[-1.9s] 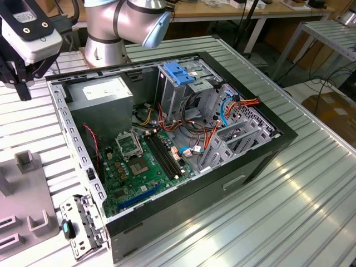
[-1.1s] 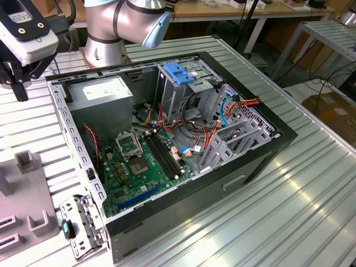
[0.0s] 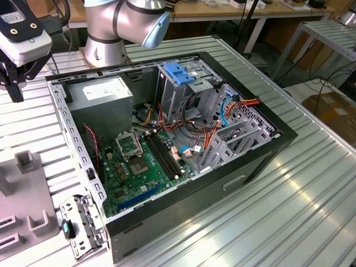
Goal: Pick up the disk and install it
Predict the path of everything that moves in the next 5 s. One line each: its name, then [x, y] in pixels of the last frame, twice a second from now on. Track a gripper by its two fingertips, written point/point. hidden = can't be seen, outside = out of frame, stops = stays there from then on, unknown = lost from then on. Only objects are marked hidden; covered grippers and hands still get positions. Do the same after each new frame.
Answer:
gripper: [21, 102]/[20, 102] [18, 102]/[18, 102] [16, 103]/[15, 103] [13, 103]/[13, 104] [11, 104]/[11, 104] [9, 104]/[9, 105] [7, 105]/[6, 105] [4, 105]/[4, 106] outside outside outside

